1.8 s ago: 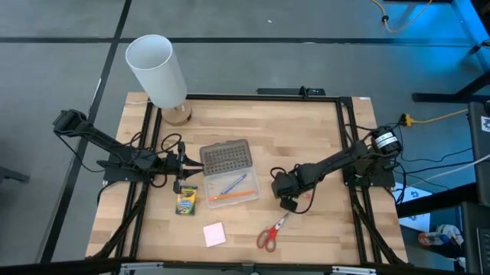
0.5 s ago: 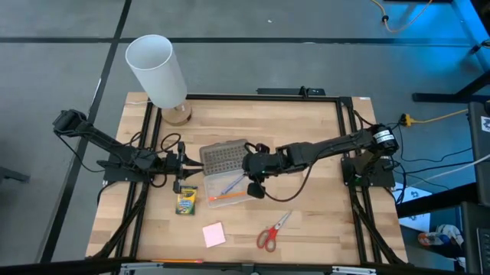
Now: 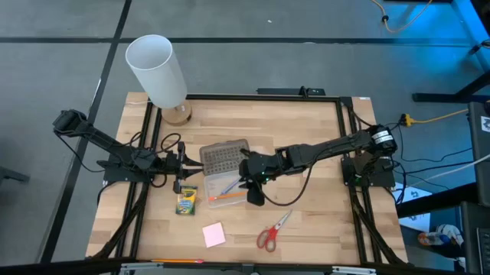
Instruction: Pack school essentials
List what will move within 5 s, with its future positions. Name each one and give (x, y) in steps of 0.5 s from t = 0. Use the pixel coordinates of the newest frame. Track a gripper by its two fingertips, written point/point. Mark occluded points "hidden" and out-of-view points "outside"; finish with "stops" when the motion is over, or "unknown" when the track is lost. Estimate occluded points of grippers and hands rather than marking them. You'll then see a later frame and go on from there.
robot's left gripper: (204, 166)/(204, 170) (200, 193)/(198, 197) (193, 227)/(190, 232) (190, 228)/(189, 235) (191, 252)/(189, 259) (193, 257)/(192, 266) (197, 258)/(196, 266) (201, 258)/(200, 265) (202, 257)/(202, 261) (200, 255)/(200, 255) (203, 238)/(203, 238)
robot's right gripper: (239, 189)/(239, 183) (251, 194)/(251, 189) (276, 176)/(277, 171) (281, 175)/(282, 169) (278, 175)/(280, 169) stops

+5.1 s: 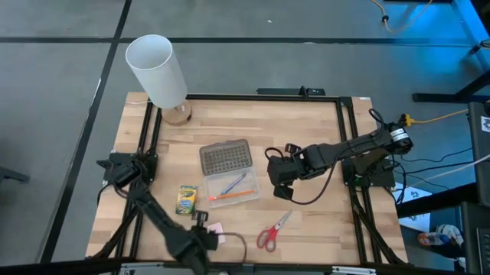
robot's left gripper: (205, 233)/(205, 233) (228, 192)/(228, 192) (248, 182)/(248, 182) (251, 177)/(251, 181) (230, 184)/(230, 188) (200, 208)/(199, 212) (195, 214)/(195, 218) (197, 212)/(197, 217) (197, 212)/(197, 216) (199, 211)/(198, 215) (199, 223)/(199, 227)
robot's right gripper: (277, 176)/(279, 171) (288, 184)/(289, 178) (304, 185)/(305, 179) (307, 189)/(309, 184) (300, 192)/(302, 186) (279, 188)/(281, 183) (264, 190)/(266, 185) (257, 186)/(259, 181) (261, 188)/(263, 183) (265, 190)/(267, 186) (267, 197)/(268, 192)

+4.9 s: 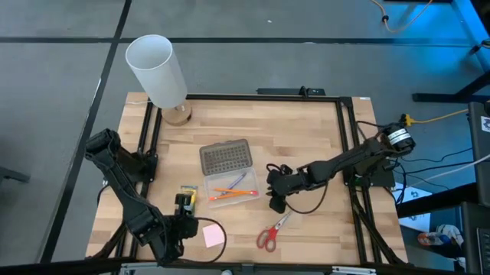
red-handled scissors: (272, 233) (272, 233) (272, 233) (272, 233) (272, 233) (272, 233) (272, 233) (272, 233) (269, 233) (263, 232) (257, 228)
robot's left gripper: (198, 220)/(198, 225) (204, 230)/(203, 235) stops
robot's right gripper: (267, 195)/(268, 190) (273, 209)/(273, 204) (278, 219)/(278, 214) (280, 223)/(279, 217) (278, 224)/(277, 214) (276, 237)/(272, 226) (278, 235)/(274, 226) (277, 234)/(272, 225) (274, 236)/(269, 228) (267, 233)/(266, 227) (265, 231)/(264, 225)

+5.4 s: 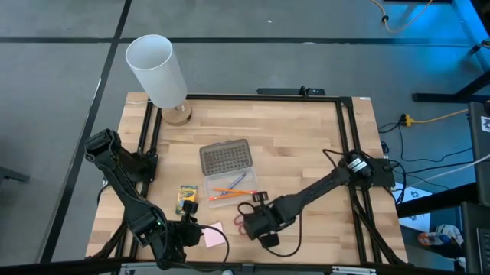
clear pencil case with grey lid: (229, 173) (229, 173) (229, 173) (229, 173) (229, 173) (229, 173) (229, 173) (229, 173) (232, 172) (239, 170) (241, 169)
blue pen: (234, 184) (234, 184) (234, 184) (234, 184) (234, 185) (234, 185) (234, 185) (234, 185) (237, 184) (243, 181) (246, 181)
orange pencil: (233, 195) (233, 195) (233, 195) (233, 195) (233, 197) (233, 197) (233, 197) (233, 197) (236, 196) (242, 194) (244, 193)
orange pencil: (235, 191) (235, 191) (235, 191) (235, 191) (235, 197) (235, 199) (235, 199) (235, 199) (238, 198) (244, 196) (246, 196)
red-handled scissors: (252, 223) (230, 203) (227, 195) (224, 187) (227, 186) (227, 186) (227, 186) (227, 186) (231, 184) (237, 181) (240, 181)
robot's left gripper: (205, 229)/(204, 233) (205, 228)/(204, 233) (205, 229)/(204, 233) (205, 229)/(204, 233) (205, 229)/(204, 233) (203, 228)/(202, 232) (180, 211)/(181, 215) (192, 196)/(193, 199) (202, 182)/(202, 183) (215, 171)/(215, 172) (223, 161)/(223, 161)
robot's right gripper: (258, 225)/(257, 218) (236, 205)/(235, 199) (226, 193)/(225, 187) (225, 189)/(225, 182) (230, 192)/(229, 180) (269, 195)/(268, 185) (287, 200)/(282, 189) (293, 194)/(292, 183) (299, 204)/(298, 193) (299, 207)/(297, 197) (296, 211)/(294, 200)

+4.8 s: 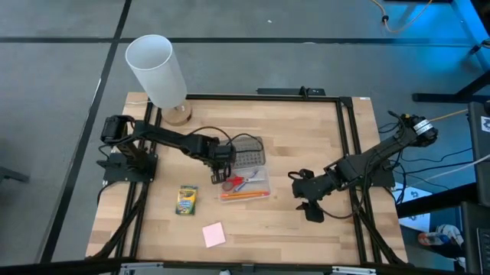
clear pencil case with grey lid: (241, 169) (241, 169) (241, 169) (244, 166) (248, 157) (249, 156) (249, 155) (251, 150) stops
blue pen: (246, 181) (246, 181) (246, 181) (248, 178) (250, 169) (250, 168) (251, 167) (253, 163) stops
orange pencil: (244, 193) (244, 193) (245, 193) (246, 190) (246, 181) (247, 180) (247, 178) (249, 173) (249, 172) stops
orange pencil: (246, 196) (246, 196) (246, 195) (247, 192) (248, 183) (248, 182) (248, 181) (250, 175) stops
red-handled scissors: (240, 181) (240, 181) (240, 181) (242, 177) (243, 167) (244, 166) (245, 165) (247, 160) stops
robot's left gripper: (223, 164)/(223, 164) (227, 179)/(227, 179) (232, 213)/(232, 213) (229, 200)/(229, 200) (241, 188)/(241, 188) (251, 194)/(251, 194) (257, 193)/(257, 193) (264, 181)/(264, 181) (265, 192)/(265, 192) (203, 196)/(203, 196) (166, 204)/(166, 204)
robot's right gripper: (297, 210)/(295, 199) (296, 210)/(295, 199) (296, 210)/(295, 199) (296, 209)/(294, 198) (295, 209)/(294, 198) (295, 209)/(294, 198) (290, 208)/(289, 197) (290, 208)/(289, 197) (289, 208)/(289, 197) (272, 211)/(272, 200) (269, 210)/(270, 200)

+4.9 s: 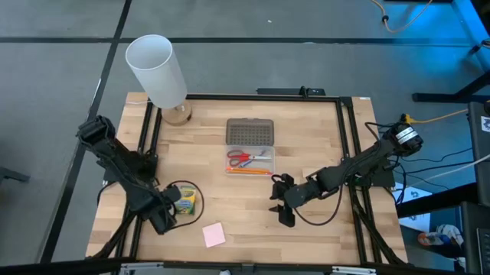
clear pencil case with grey lid: (250, 147) (250, 147) (250, 147) (250, 147) (250, 147) (250, 147) (250, 147) (250, 141) stops
blue pen: (253, 160) (253, 160) (253, 160) (253, 160) (253, 160) (253, 160) (253, 160) (253, 153) (253, 149) stops
orange pencil: (249, 169) (249, 169) (249, 169) (249, 169) (249, 169) (249, 169) (249, 169) (248, 163) stops
orange pencil: (250, 172) (250, 172) (250, 172) (250, 172) (250, 172) (250, 172) (250, 172) (250, 165) (250, 161) stops
red-handled scissors: (246, 157) (246, 157) (246, 157) (246, 157) (246, 157) (246, 157) (246, 157) (246, 151) stops
yellow and green crayon box: (186, 200) (219, 206) (238, 209) (238, 209) (241, 207) (243, 206) (243, 206) (246, 190) (247, 180) stops
pink sticky note pad: (214, 235) (214, 235) (214, 235) (215, 235) (225, 235) (232, 235) (237, 234) (251, 215) (260, 202) stops
robot's left gripper: (168, 204)/(168, 204) (211, 206)/(211, 206) (204, 223)/(204, 223) (198, 235)/(198, 235) (228, 217)/(228, 217) (222, 231)/(222, 231) (231, 238)/(231, 238) (251, 217)/(251, 217) (254, 216)/(254, 216) (213, 222)/(213, 222) (191, 200)/(191, 200)
robot's right gripper: (269, 210)/(270, 200) (269, 210)/(270, 200) (271, 214)/(272, 204) (271, 214)/(272, 204) (271, 214)/(272, 204) (272, 215)/(272, 205) (272, 215)/(273, 205) (273, 216)/(273, 206) (278, 210)/(279, 200) (266, 213)/(266, 202) (259, 218)/(258, 207)

